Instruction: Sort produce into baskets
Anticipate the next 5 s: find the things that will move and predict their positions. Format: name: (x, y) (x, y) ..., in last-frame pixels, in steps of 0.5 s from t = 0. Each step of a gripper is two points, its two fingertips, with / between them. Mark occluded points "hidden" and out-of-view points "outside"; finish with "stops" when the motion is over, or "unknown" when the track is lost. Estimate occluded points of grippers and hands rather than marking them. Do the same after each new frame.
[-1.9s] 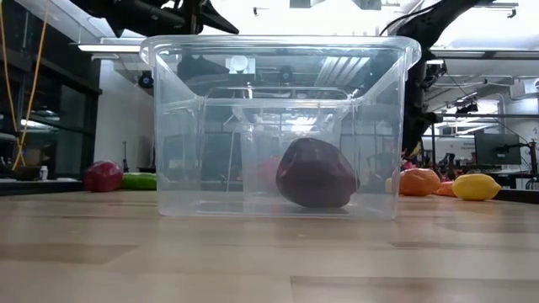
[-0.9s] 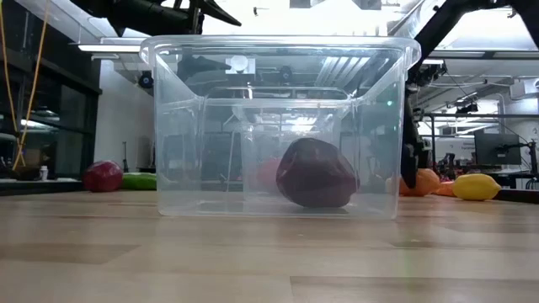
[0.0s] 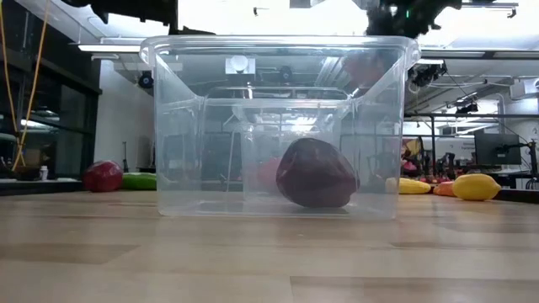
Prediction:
orange round produce: (363, 67) (335, 79) (306, 90) (299, 99) (284, 141) (273, 172) stops
red apple: (103, 176) (103, 176) (103, 176) (103, 176) (103, 176) (103, 176) (103, 176) (103, 176) (110, 177) (145, 119) (207, 41)
robot's left gripper: (216, 34)/outside (218, 40)/(224, 5) (218, 39)/(224, 4) (218, 39)/(224, 3) (219, 21)/outside (172, 74)/(197, 66) (113, 134)/(144, 145) (97, 155)/(133, 166) (94, 176)/(129, 183) (141, 140)/(164, 137) (218, 29)/outside
robot's right gripper: (355, 66)/(364, 80) (320, 42)/(329, 61) (298, 95)/(308, 109) (285, 106)/(299, 118) (280, 99)/(296, 120) (289, 66)/(303, 90) (298, 49)/(311, 74) (298, 49)/(311, 74) (300, 54)/(313, 78) (309, 46)/(321, 72) (339, 58)/(350, 81)

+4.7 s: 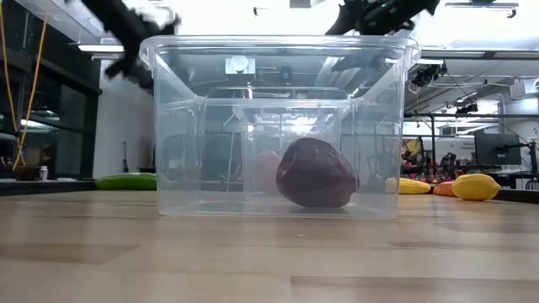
red apple: (162, 86) (230, 18) (226, 137) (224, 173) stops
green round vegetable: hidden hidden hidden hidden hidden hidden hidden hidden hidden (303, 103) (291, 129)
robot's left gripper: (167, 92)/(186, 79) (237, 36)/(244, 0) (256, 73)/(259, 33) outside outside outside outside outside outside outside outside
robot's right gripper: (321, 44)/(333, 69) (343, 41)/(350, 72) outside/(376, 39) outside outside outside outside outside (321, 49)/(333, 55) (297, 88)/(310, 93) (286, 98)/(309, 107)

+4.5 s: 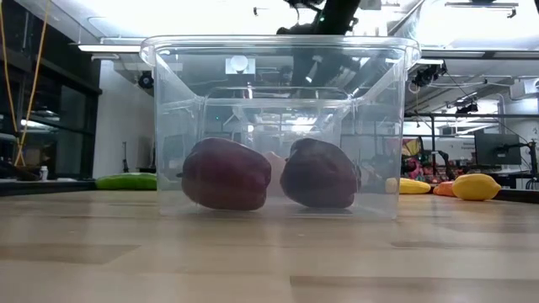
green round vegetable: (303, 103) (290, 131) (277, 160) stops
yellow corn cob: (408, 186) (408, 186) (408, 186) (408, 186) (409, 185) (409, 185) (410, 184) (339, 123) (291, 135) (278, 179) (278, 179)
robot's left gripper: outside outside outside outside (224, 27)/outside (226, 55)/(235, 30) (222, 63)/(232, 40) (225, 41)/(234, 21) (223, 35)/(233, 12) (232, 39)/(239, 4) (153, 111)/(168, 101)
robot's right gripper: (296, 91)/(309, 95) (285, 96)/(309, 106) (338, 76)/(361, 74) (381, 131)/(410, 134) (388, 168)/(414, 173) (393, 180)/(416, 185) (399, 190)/(411, 192) (315, 106)/(323, 112) (295, 99)/(311, 114) (291, 52)/(302, 69) (306, 35)/(320, 53)

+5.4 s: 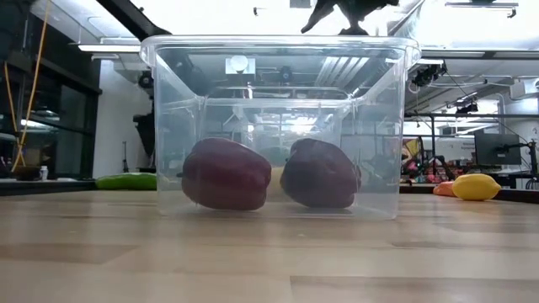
green cucumber: (133, 182) (131, 181) (150, 172) (198, 106) (245, 68) (272, 108) (274, 157) stops
robot's left gripper: (150, 154)/(168, 161) (129, 173)/(142, 183) (137, 170)/(139, 172) (204, 89)/(209, 85) (263, 65)/(270, 52) (271, 58)/(280, 30) (136, 45)/(143, 6) outside outside outside outside
robot's right gripper: (303, 32)/(319, 51) (312, 44)/(328, 61) (315, 47)/(330, 63) (319, 41)/(334, 57) (326, 32)/(342, 47) (327, 34)/(343, 49) stops

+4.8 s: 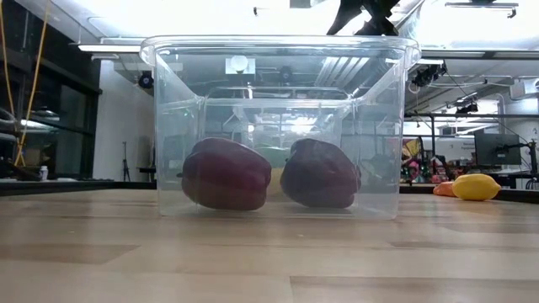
yellow lemon: (476, 187) (476, 187) (476, 187) (476, 187) (476, 187) (476, 187) (476, 187) (476, 187) (476, 187) (471, 176) (400, 105)
robot's left gripper: outside outside outside (226, 47)/(234, 36) (287, 81)/(299, 67) (276, 74)/(292, 55) (236, 61)/(251, 37) (232, 63)/(246, 39) (232, 64)/(246, 40) (230, 56)/(243, 31) (198, 0)/outside
robot's right gripper: (329, 35)/(343, 49) (329, 35)/(344, 49) (330, 37)/(345, 50) (330, 37)/(345, 50) (331, 39)/(346, 50) (347, 44)/(364, 55) (424, 144)/(449, 144) (450, 164)/(469, 161) (464, 184)/(477, 180) (472, 196)/(484, 190) (383, 111)/(395, 119)

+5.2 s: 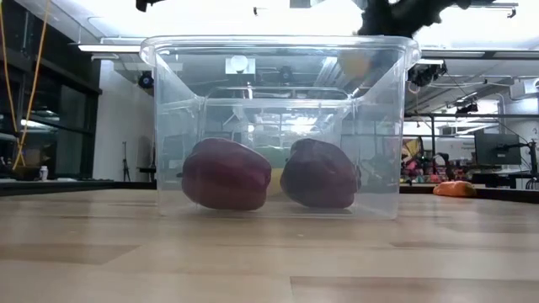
yellow lemon: (355, 61) (312, 37) (300, 81) (294, 180) stops
tan potato: hidden hidden hidden hidden hidden hidden (522, 74) (357, 17) (321, 27) (335, 88) (356, 158)
robot's left gripper: outside (186, 6)/outside (191, 13)/outside (221, 17)/outside (234, 27)/outside (234, 26)/outside (232, 9)/outside outside outside outside outside
robot's right gripper: (344, 57)/(353, 73) (301, 29)/(310, 56) outside/(309, 36) (494, 37)/(478, 69) outside outside outside (331, 3)/(341, 31) (301, 18)/(313, 46) outside/(312, 42) outside/(340, 23)

